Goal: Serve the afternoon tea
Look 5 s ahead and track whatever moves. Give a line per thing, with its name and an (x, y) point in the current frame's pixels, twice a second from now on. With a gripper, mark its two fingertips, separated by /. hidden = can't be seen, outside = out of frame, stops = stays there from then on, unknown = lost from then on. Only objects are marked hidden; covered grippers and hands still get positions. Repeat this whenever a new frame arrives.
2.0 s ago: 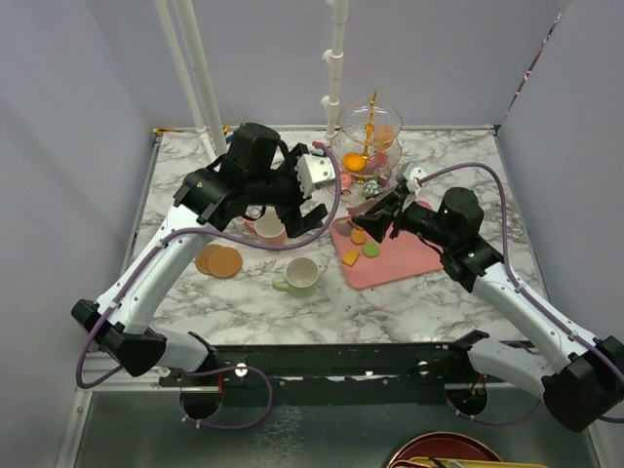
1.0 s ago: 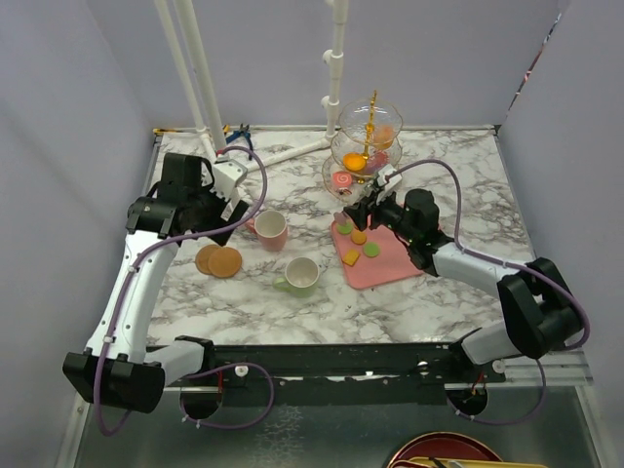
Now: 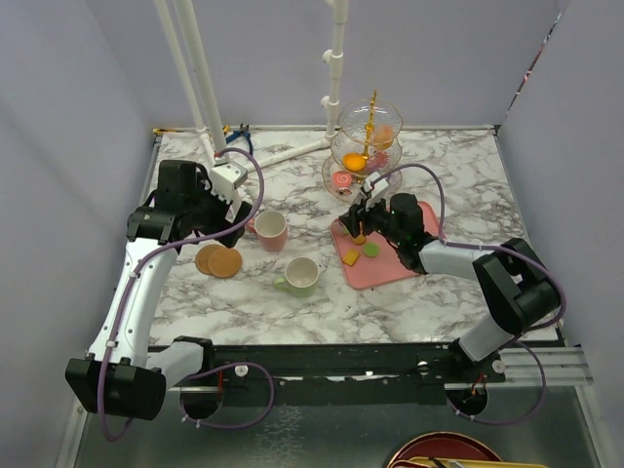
green macaron: (343, 228) (343, 228) hidden hidden hidden hidden hidden hidden (371, 163) stops
pink-tipped tongs: (358, 214) (356, 216) (357, 200) (359, 177) (362, 158) (374, 158) (385, 157) (393, 157) (397, 161) (402, 184) (388, 218)
robot's right gripper: (340, 217)/(353, 206) (337, 219)/(348, 210) (339, 198)/(350, 190) (340, 154)/(351, 146) (354, 154)/(365, 148) (386, 146)/(399, 142) (385, 149)/(397, 145) (382, 152)/(400, 147) (384, 152)/(400, 147) (394, 176)/(408, 170) (376, 220)/(390, 214)

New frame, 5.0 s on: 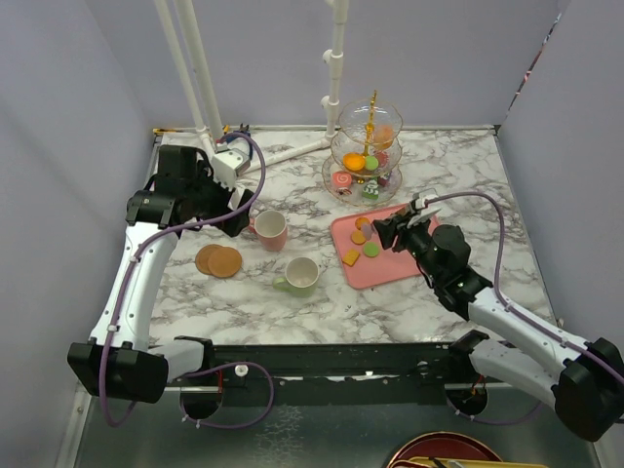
green macaron: (371, 250) (371, 250) (371, 250) hidden hidden hidden hidden hidden hidden (382, 130) (382, 130)
pink-tipped tongs: (388, 218) (386, 231) (383, 233) (380, 230) (379, 200) (393, 127) (392, 122) (392, 120) (392, 132) (379, 190) (369, 220)
robot's left gripper: (220, 201)/(249, 221) (221, 198)/(250, 218) (221, 196)/(250, 217) (221, 195)/(250, 216) (221, 193)/(250, 214) (221, 192)/(250, 213) (223, 185)/(252, 207) stops
robot's right gripper: (376, 219)/(390, 214) (373, 231)/(390, 227) (369, 234)/(387, 229) (367, 236)/(381, 231) (367, 207)/(381, 203) (382, 119)/(397, 115) (383, 114)/(398, 111) (378, 110)/(400, 105) (385, 119)/(407, 113) (362, 198)/(379, 190) (357, 222)/(375, 216)

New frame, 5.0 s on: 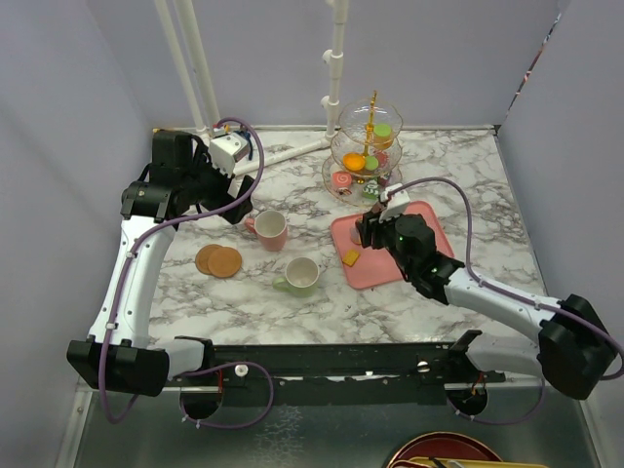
pink-tipped tongs: (370, 219) (366, 223) (365, 223) (367, 204) (364, 211) (360, 221) (359, 224) (359, 224) (360, 219) (359, 181) (357, 137)
robot's right gripper: (358, 221)/(375, 215) (354, 224)/(372, 218) (354, 225)/(368, 220) (354, 201)/(365, 196) (351, 209)/(364, 203) (348, 224)/(364, 217) (347, 227)/(364, 220) (348, 227)/(363, 220) (351, 220)/(362, 215) (345, 131)/(358, 126) (348, 104)/(362, 99)

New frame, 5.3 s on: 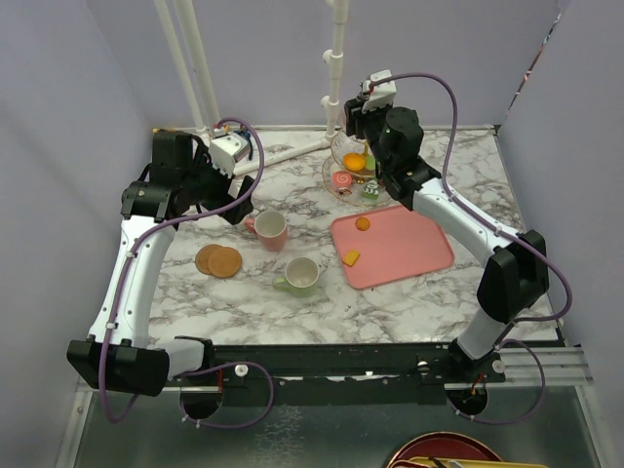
pink-tipped tongs: (356, 114) (358, 139) (355, 190) (359, 224) (360, 245) (359, 246) (358, 247) (360, 241) (362, 233) (359, 231) (357, 233)
robot's right gripper: (344, 106)/(364, 99) (345, 111)/(364, 103) (341, 184)/(357, 174) (343, 242)/(358, 233) (349, 245)/(365, 238) (349, 250)/(365, 243) (348, 250)/(364, 244) (355, 243)/(372, 238) (356, 233)/(374, 228) (349, 231)/(367, 226) (349, 232)/(368, 227)

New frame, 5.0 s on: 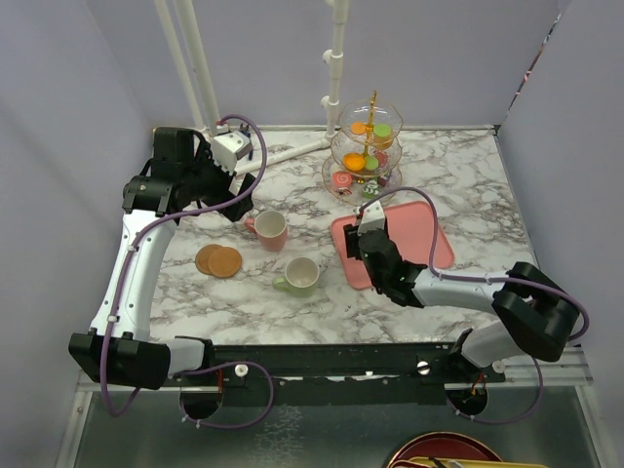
yellow rectangular biscuit: hidden hidden hidden (399, 118) (391, 116) (383, 114) (376, 113) stops
pink-tipped tongs: (357, 233) (359, 227) (376, 189) (414, 114) (406, 110) (398, 106) (391, 111) (386, 153) (381, 196) (375, 207) (372, 207)
robot's right gripper: (349, 232)/(368, 227) (353, 231)/(365, 228) (367, 182)/(380, 179) (411, 91)/(425, 90) (390, 85)/(402, 83) (381, 88)/(398, 86) (386, 94)/(406, 91) (409, 122)/(430, 120) (369, 201)/(387, 196) (362, 210)/(379, 205) (360, 207)/(377, 202)

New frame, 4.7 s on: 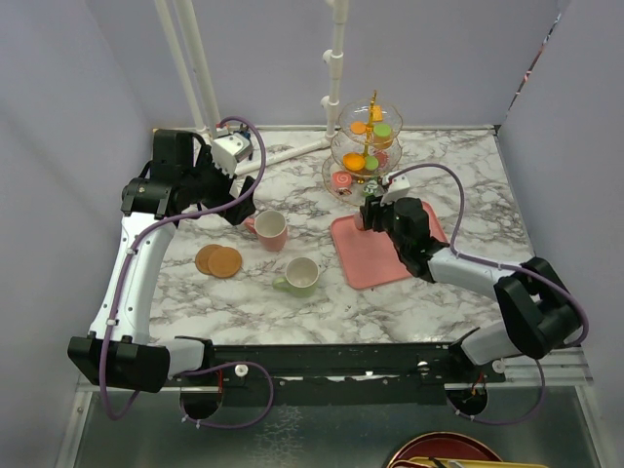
orange swirl cookie: hidden hidden hidden hidden (349, 96) hidden hidden hidden hidden (351, 112) (351, 112)
pink-tipped tongs: (373, 206) (371, 208) (368, 210) (368, 199) (366, 132) (354, 102) (350, 105) (352, 106) (365, 147) (381, 197) (388, 226)
robot's right gripper: (362, 206)/(379, 202) (359, 209)/(377, 203) (356, 212)/(372, 207) (358, 209)/(369, 205) (360, 128)/(373, 123) (339, 87)/(352, 83) (342, 93)/(357, 88) (339, 94)/(359, 87) (358, 103)/(371, 98) (366, 205)/(383, 207) (371, 231)/(388, 237)

